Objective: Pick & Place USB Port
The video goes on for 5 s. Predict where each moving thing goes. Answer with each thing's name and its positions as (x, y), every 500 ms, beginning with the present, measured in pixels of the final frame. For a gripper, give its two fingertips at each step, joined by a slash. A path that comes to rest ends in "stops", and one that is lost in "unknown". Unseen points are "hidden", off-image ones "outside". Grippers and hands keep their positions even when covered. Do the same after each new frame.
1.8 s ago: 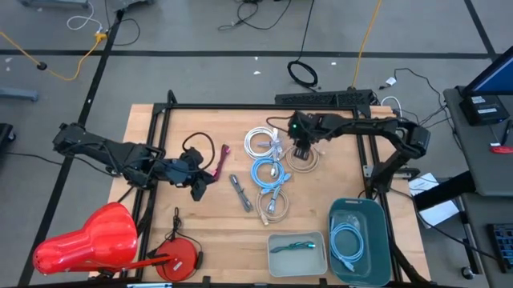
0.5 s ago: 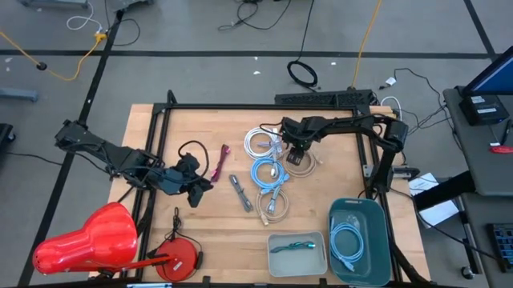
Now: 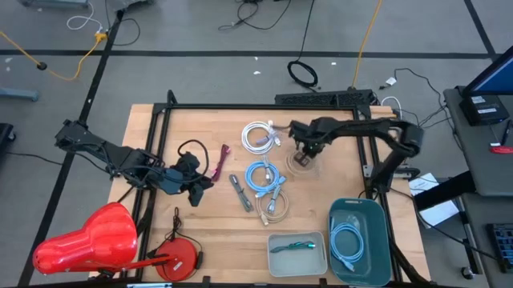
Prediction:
beige coiled cable: (302, 162) (309, 153) (324, 181) (339, 210) (351, 234) stops
robot's left gripper: (212, 181)/(214, 185) (213, 178)/(215, 182) (212, 183)/(214, 187) (212, 184)/(214, 187) (215, 190)/(217, 193) (220, 195)/(222, 199) (228, 205)/(230, 209) (231, 200)/(233, 204) (235, 193)/(237, 196) (239, 188)/(240, 192) (236, 186)/(237, 189)
robot's right gripper: (310, 152)/(311, 151) (321, 148)/(323, 147) (335, 201)/(336, 201) (366, 236)/(368, 235) (369, 225)/(371, 224) (370, 226)/(372, 225) (365, 228)/(372, 224) (341, 212)/(347, 209) (291, 174)/(295, 170) (269, 122)/(273, 120) (251, 113)/(254, 113)

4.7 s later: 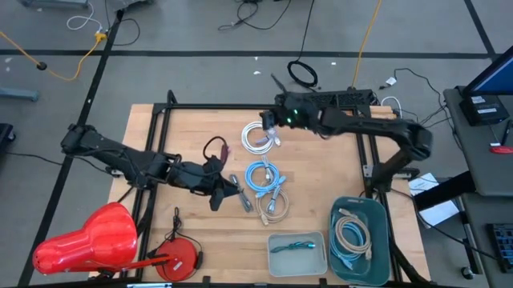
robot's left gripper: (238, 188)/(240, 192) (234, 184)/(235, 188) (232, 185)/(233, 188) (232, 183)/(234, 187) (232, 184)/(233, 188) (232, 184)/(233, 187) (231, 186)/(233, 189) (231, 185)/(233, 189) (219, 158)/(223, 161) (239, 141)/(242, 143) (258, 137)/(260, 140)
robot's right gripper: (260, 113)/(264, 112) (247, 115)/(249, 113) (263, 131)/(265, 127) (274, 131)/(277, 123) (273, 138)/(277, 129) (276, 132)/(281, 125) (273, 136)/(280, 131) (271, 139)/(278, 135) (270, 146)/(277, 141) (272, 153)/(278, 147) (275, 156)/(279, 148)

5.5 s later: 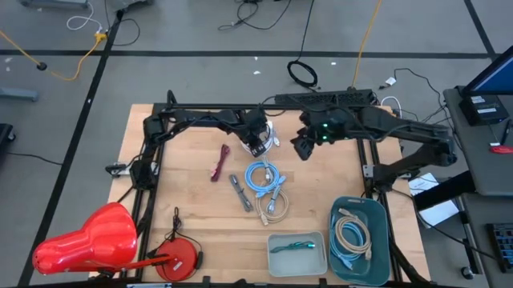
small lavender cable: (265, 138) (264, 138) (259, 131) (253, 124) (265, 129) (271, 131) (271, 132) (275, 174) (290, 218) hidden hidden
robot's left gripper: (256, 143)/(258, 147) (260, 141)/(260, 141) (261, 129)/(261, 129) (248, 137)/(248, 137) (258, 140)/(258, 140) (264, 144)/(264, 144) (264, 142)/(264, 143) (233, 114)/(235, 117) (219, 128)/(221, 132) (229, 164)/(230, 168) (231, 186)/(233, 190)
robot's right gripper: (291, 141)/(297, 134) (292, 139)/(299, 132) (277, 143)/(283, 139) (269, 125)/(270, 125) (268, 128)/(269, 128) (268, 128)/(269, 128) (268, 129)/(268, 129) (266, 162)/(266, 162) (289, 228)/(289, 227) (304, 250)/(304, 248) (303, 260)/(303, 259)

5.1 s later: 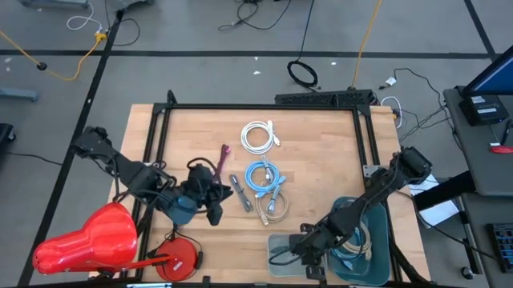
robot's left gripper: (231, 188)/(234, 192) (232, 186)/(234, 190) (225, 146)/(229, 147) (212, 115)/(216, 117) (224, 128)/(231, 131) (236, 132)/(249, 135) (246, 138)/(257, 140) (240, 138)/(251, 143) (237, 137)/(248, 142) (236, 133)/(247, 138) (230, 138)/(242, 141)
robot's right gripper: (302, 264)/(302, 262) (302, 271)/(301, 261) (262, 256)/(260, 248) (259, 195)/(259, 188) (280, 158)/(284, 152) (286, 152)/(290, 146) (290, 152)/(294, 145) (296, 152)/(300, 145) stops

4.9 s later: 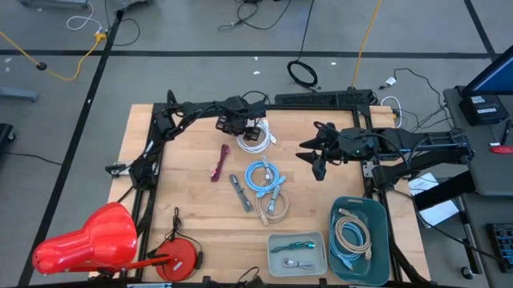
white coiled cable: (255, 136) (253, 134) (252, 132) (253, 140) (256, 154) (257, 154) (260, 160) (263, 166) (282, 186) (312, 215) (333, 235)
robot's left gripper: (230, 136)/(241, 139) (234, 141)/(238, 142) (235, 135)/(237, 136) (235, 123)/(237, 124) (240, 141)/(242, 143) (243, 142)/(245, 143) (246, 144)/(248, 145) (227, 132)/(233, 136) (222, 122)/(228, 128) (218, 118)/(224, 124) (217, 120)/(223, 125)
robot's right gripper: (296, 154)/(300, 146) (296, 154)/(300, 146) (296, 153)/(300, 145) (287, 151)/(292, 146) (276, 155)/(279, 151) (270, 155)/(274, 151) (264, 157)/(266, 155) (265, 169)/(265, 169) (286, 188)/(286, 188) (319, 229)/(320, 229) (346, 230)/(347, 229)

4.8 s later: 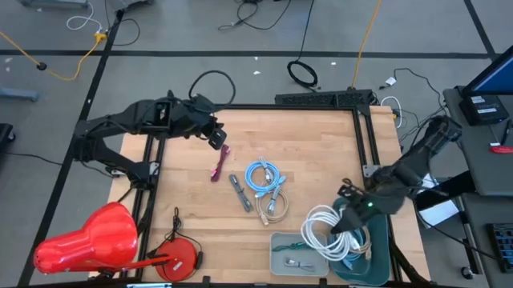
white coiled cable: (329, 233) (339, 238) (349, 242) (358, 242) (354, 238) (354, 230) stops
robot's left gripper: (217, 119)/(223, 125) (215, 120)/(221, 125) (215, 119)/(221, 124) (215, 121)/(221, 126) (215, 121)/(221, 126) (215, 121)/(221, 126) (215, 119)/(221, 125) (215, 119)/(221, 125) (215, 119)/(221, 125) (217, 122)/(223, 127) (233, 151)/(239, 155)
robot's right gripper: (332, 233)/(333, 233) (365, 233)/(366, 233) (352, 244)/(353, 244) (359, 243)/(365, 241) (365, 232)/(372, 230) (365, 223)/(372, 220) (360, 221)/(370, 217) (358, 218)/(367, 215) (368, 207)/(376, 203) (326, 182)/(329, 178) (304, 162)/(304, 158)

